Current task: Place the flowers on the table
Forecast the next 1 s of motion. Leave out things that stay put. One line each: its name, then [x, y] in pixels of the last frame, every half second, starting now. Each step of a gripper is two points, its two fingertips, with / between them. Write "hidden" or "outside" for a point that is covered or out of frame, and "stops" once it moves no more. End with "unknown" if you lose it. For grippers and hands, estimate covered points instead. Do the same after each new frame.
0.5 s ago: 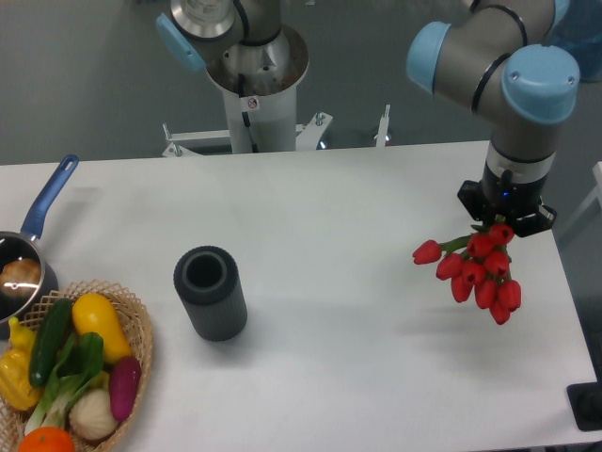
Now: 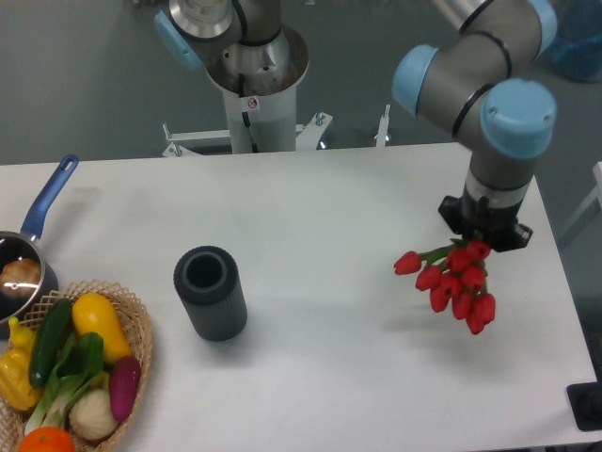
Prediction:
red tulip bouquet: [454, 280] [412, 313] [381, 327]
robot gripper: [469, 240]/[484, 244] [426, 279]/[441, 282] [398, 293]/[422, 302]

